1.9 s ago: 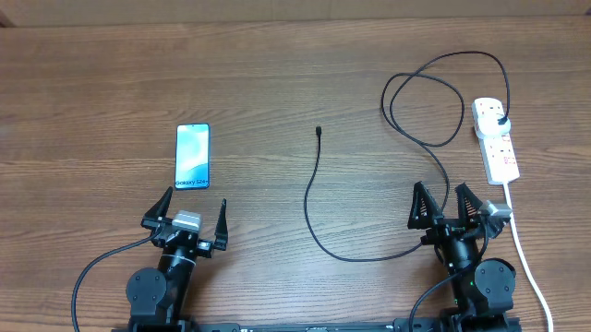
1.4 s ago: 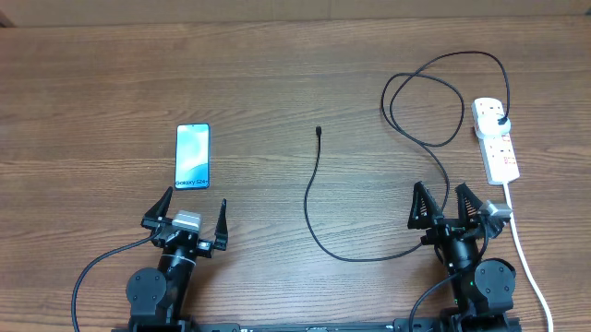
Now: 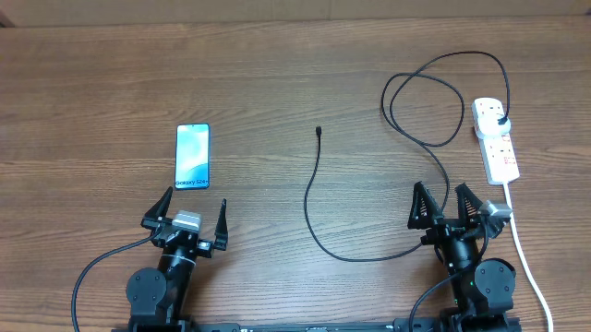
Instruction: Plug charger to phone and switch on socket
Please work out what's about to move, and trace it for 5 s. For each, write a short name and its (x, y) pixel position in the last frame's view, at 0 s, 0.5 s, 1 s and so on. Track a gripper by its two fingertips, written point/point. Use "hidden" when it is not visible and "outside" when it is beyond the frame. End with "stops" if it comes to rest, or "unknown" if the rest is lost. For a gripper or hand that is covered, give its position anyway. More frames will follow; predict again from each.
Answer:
robot's left gripper: (174, 190)/(223, 201) (174, 190)/(223, 201) (174, 190)/(223, 201) (174, 190)/(223, 201) (174, 190)/(223, 201) (172, 189)/(222, 200) (173, 190)/(222, 201) (175, 187)/(224, 200) (180, 159)/(229, 174) (187, 145)/(233, 155) (201, 150)/(242, 155)

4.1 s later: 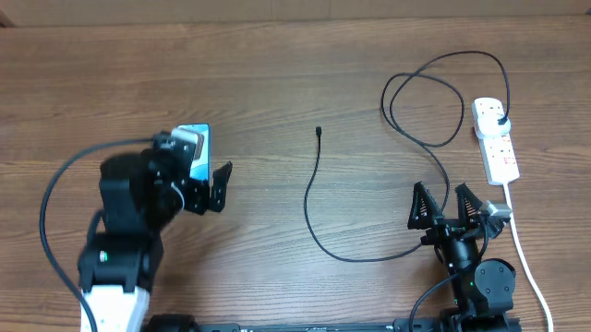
robot's left gripper: (181, 152)/(229, 167) (189, 146)/(233, 154) (200, 150)/(241, 154) (184, 154)/(225, 156) (168, 161)/(209, 158) (172, 163)/(212, 160) (170, 164)/(210, 161) (171, 163)/(211, 160) (176, 159)/(216, 157) stops

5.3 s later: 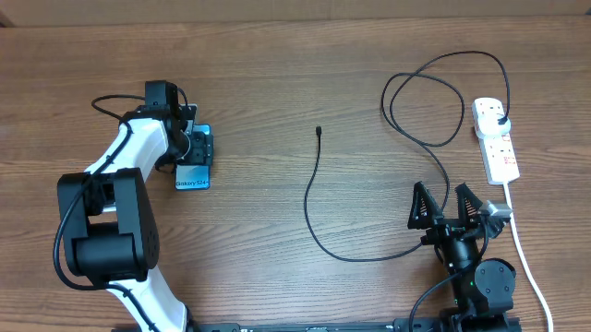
blue-screen smartphone: (194, 157) (213, 169) (231, 175) (242, 179) (243, 180) (244, 181) (244, 182) stops
robot's left gripper: (180, 160)/(211, 159) (202, 173)/(232, 172) (225, 178)/(259, 180) (227, 176)/(265, 178) (228, 175)/(264, 178) (228, 175)/(264, 178) (230, 177)/(266, 178) (230, 177)/(268, 189) (232, 176)/(265, 189) stops

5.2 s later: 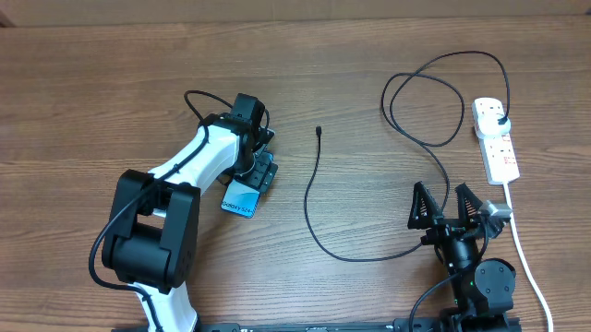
blue-screen smartphone: (248, 184) (249, 181) (253, 172) (254, 168) (252, 175) (252, 176) stops
robot's left gripper: (234, 173)/(265, 185) (234, 176)/(265, 186) (237, 156)/(270, 161) (238, 159)/(271, 163) (237, 171)/(269, 175) (236, 169)/(273, 174) (234, 173)/(272, 179) (233, 172)/(272, 179) (233, 172)/(270, 178) (239, 174)/(269, 179) (238, 181)/(268, 187)

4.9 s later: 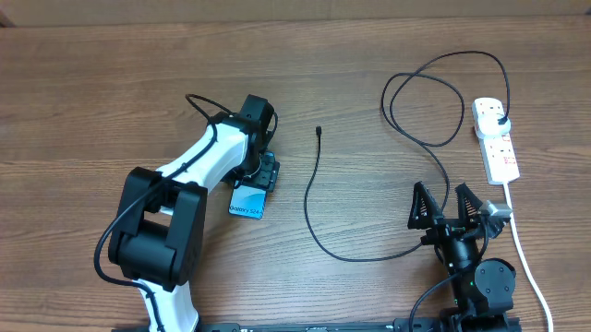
blue-screen smartphone: (251, 184) (256, 164) (272, 168) (275, 173) (281, 166) (283, 158) (284, 149) (284, 144) stops
robot's left gripper: (238, 180)/(267, 186) (242, 158)/(273, 162) (259, 166)/(289, 159) (262, 173)/(292, 163) (274, 175)/(299, 153) (273, 161)/(286, 130) (277, 160)/(286, 127) stops

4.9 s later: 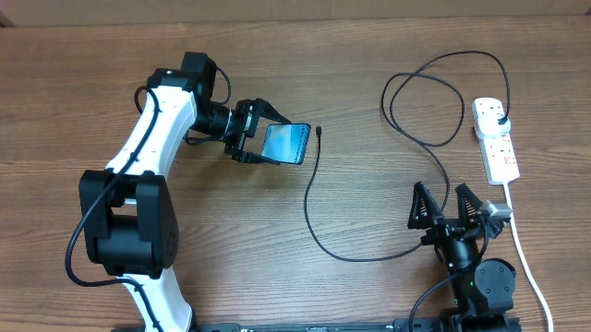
robot's right gripper: (420, 185)/(460, 186) (420, 185)/(460, 186) (420, 185)/(460, 186) (420, 185)/(460, 186) (420, 185)/(460, 186) (420, 185)/(460, 186) (420, 185)/(460, 186) (420, 185)/(460, 186) (420, 185)/(459, 186) (405, 192)/(440, 192) (396, 176)/(435, 178)

